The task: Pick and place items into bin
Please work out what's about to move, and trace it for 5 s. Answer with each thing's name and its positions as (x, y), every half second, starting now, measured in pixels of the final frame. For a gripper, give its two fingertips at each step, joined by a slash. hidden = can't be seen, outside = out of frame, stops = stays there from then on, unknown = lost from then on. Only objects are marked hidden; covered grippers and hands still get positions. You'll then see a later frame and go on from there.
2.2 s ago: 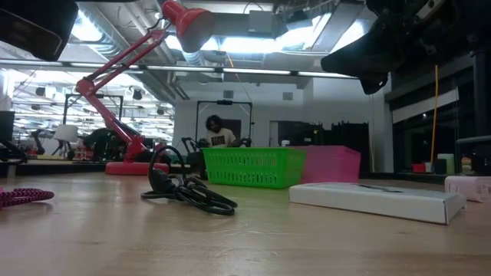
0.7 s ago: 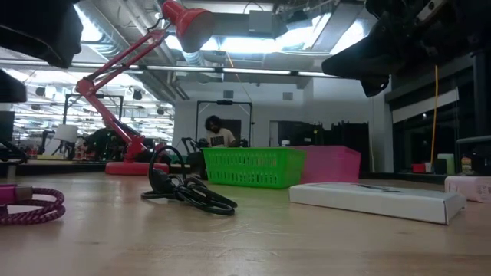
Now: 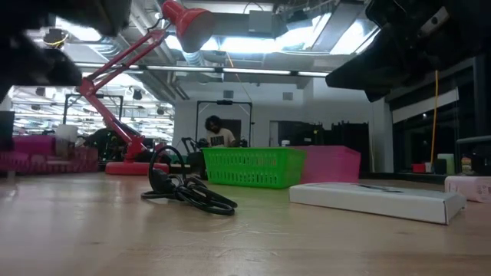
pink braided cable: (32, 156) (54, 18) (102, 23) (139, 36) (164, 48) (185, 53) (209, 63) (225, 78) (246, 100) (251, 117) (250, 144)
robot's left gripper: outside outside outside (156, 40)/(154, 39) (174, 55)/(172, 54) (191, 59)/(190, 57) (217, 71)/(217, 70) (230, 79)/(230, 79) (250, 104)/(250, 104) (254, 124)/(253, 124) (256, 132)/(255, 132)

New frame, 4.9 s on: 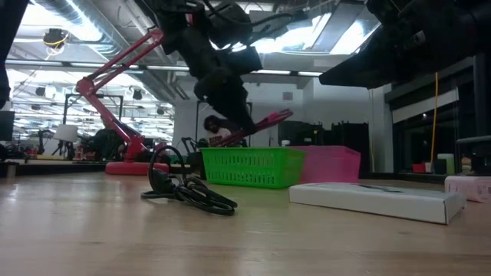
pink braided cable: (250, 130) (249, 176) stops
robot's left gripper: (254, 131)/(254, 131) (258, 130)/(257, 130) (254, 95)/(253, 94) (204, 68)/(204, 68) (172, 67)/(172, 67) (164, 81)/(164, 81) stops
robot's right gripper: (319, 85)/(319, 85) (319, 85)/(319, 85) (319, 86)/(319, 86) (319, 83)/(319, 83) (312, 64)/(311, 69) (318, 73)/(320, 80) (385, 96)/(399, 109) (419, 112)/(438, 118) (449, 141)/(477, 142) (472, 196)/outside (476, 208)/outside

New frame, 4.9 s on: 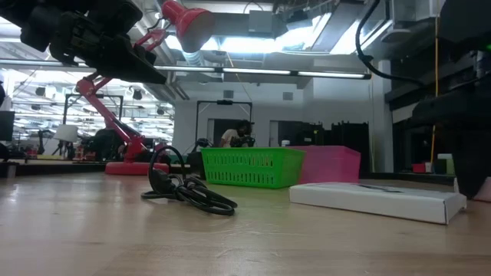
pale pink wall charger: (477, 189) (481, 187) (457, 161) (389, 87) (349, 71) (338, 57) (334, 67) (328, 72) (320, 85) (319, 99) (313, 114)
robot's right gripper: (473, 207)/outside (482, 203)/outside (450, 177)/(466, 180) (377, 100)/(386, 110) (336, 74)/(340, 84) (327, 58)/(329, 69) (322, 68)/(326, 78) (315, 71)/(320, 80) (309, 86)/(317, 92) (310, 99)/(319, 105) (298, 119)/(309, 120)

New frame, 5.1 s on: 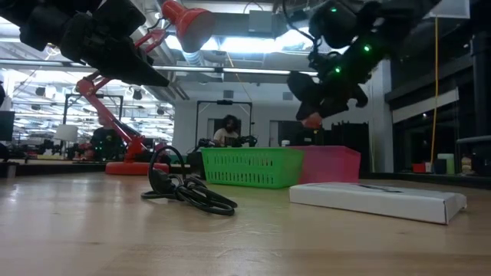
pale pink wall charger: (311, 117) (314, 114) (316, 133) hidden hidden hidden hidden hidden hidden hidden hidden
robot's left gripper: (168, 83)/(167, 83) (168, 83)/(167, 83) (168, 83)/(167, 83) (167, 83)/(167, 83) (168, 83)/(167, 83) (167, 83)/(167, 83) (168, 83)/(167, 83) (168, 83)/(167, 83) (168, 83)/(167, 83) (163, 80)/(163, 80) (198, 73)/(198, 73)
robot's right gripper: (299, 121)/(311, 122) (302, 120)/(313, 120) (304, 138)/(315, 137) (301, 163)/(312, 162) (300, 165)/(313, 164) (300, 165)/(312, 164) (298, 166)/(312, 165) (294, 145)/(304, 146) (304, 104)/(307, 105) (325, 125)/(325, 126) (362, 118)/(362, 118)

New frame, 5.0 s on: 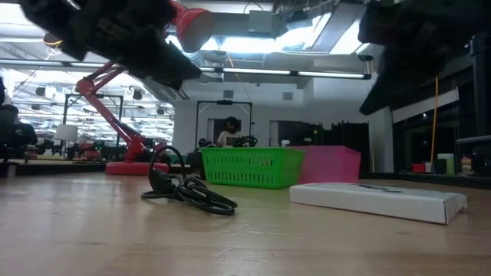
robot's left gripper: (198, 73)/(198, 73) (248, 82)/(248, 82) (263, 73)/(263, 73) (267, 75)/(267, 74) (263, 82)/(263, 81) (263, 82)/(263, 81) (263, 82)/(263, 81) (263, 84)/(263, 77) (272, 119)/(278, 96) (276, 160)/(286, 138) (289, 182)/(302, 160)
robot's right gripper: (362, 118)/(362, 118) (433, 121)/(433, 121) (477, 158)/(477, 158) (472, 197)/(472, 197) (443, 190)/(443, 190) (449, 197)/(449, 197) (454, 210)/(454, 210) (455, 212)/(455, 212) (449, 211)/(449, 211) stops

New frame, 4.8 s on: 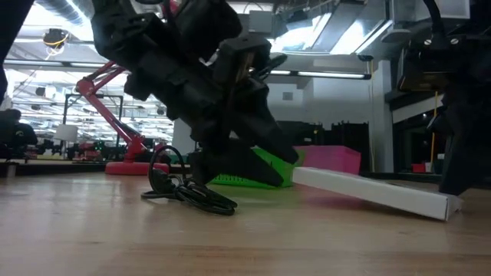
flat white box: (377, 192) (375, 192) (373, 192) (369, 192) (360, 192) (347, 189) (343, 186) (338, 181) (336, 170) (333, 159) (312, 141)
robot's left gripper: (283, 180)/(295, 158) (291, 182)/(304, 160) (296, 176)/(309, 153) (295, 177)/(308, 154) (295, 177)/(308, 153) (284, 187)/(299, 163) (268, 182)/(280, 151) (281, 182)/(292, 160) (293, 168)/(296, 159) (296, 147)/(299, 140) (274, 100)/(275, 94)
robot's right gripper: (449, 211)/(449, 211) (446, 210)/(446, 210) (444, 209)/(444, 209) (438, 206)/(438, 206) (427, 203)/(427, 203) (421, 225)/(421, 225) (425, 227)/(425, 227) (428, 228)/(428, 228) (427, 228)/(427, 228) (416, 154)/(416, 154) (388, 105)/(388, 105)

